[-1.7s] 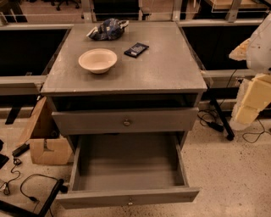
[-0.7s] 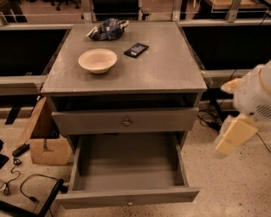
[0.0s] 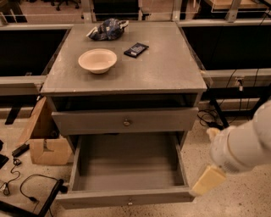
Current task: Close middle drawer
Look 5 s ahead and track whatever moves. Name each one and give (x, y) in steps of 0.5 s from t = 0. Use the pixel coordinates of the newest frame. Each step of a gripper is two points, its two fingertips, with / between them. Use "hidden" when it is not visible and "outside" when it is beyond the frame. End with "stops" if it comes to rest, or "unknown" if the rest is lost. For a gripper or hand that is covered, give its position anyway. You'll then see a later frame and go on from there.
robot gripper: (209, 131)/(193, 193) (208, 150)/(194, 197) (207, 169)/(196, 200) (207, 184)/(197, 203) (208, 190)/(199, 204) (207, 192)/(198, 204) (200, 199)/(193, 210) (194, 207)/(186, 215) (185, 208)/(178, 215) (175, 205)/(169, 213) (170, 202)/(165, 210)

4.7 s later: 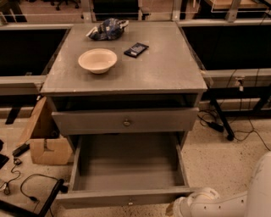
grey wooden drawer with round knob: (128, 169) (128, 166) (128, 163) (127, 160) (127, 155) (128, 150) (128, 148) (128, 145) (127, 142) (128, 139) (128, 138)
robot gripper: (172, 204)/(166, 213) (169, 200)/(164, 209) (167, 197)/(162, 205) (163, 193)/(159, 201) (158, 187)/(154, 198) (155, 180)/(152, 189) (154, 176)/(151, 184) (151, 172)/(148, 180) (149, 167)/(146, 174) (147, 163)/(144, 170) (147, 161)/(144, 168)

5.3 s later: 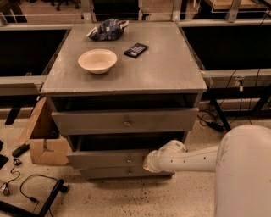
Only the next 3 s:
grey wooden drawer with round knob: (127, 137) (127, 135) (127, 133) stops
robot gripper: (146, 160)/(143, 167) (146, 157)/(144, 174) (145, 155)/(145, 180) (145, 153)/(145, 183) (145, 153)/(144, 178) (155, 169)/(154, 187) (164, 185)/(164, 196)

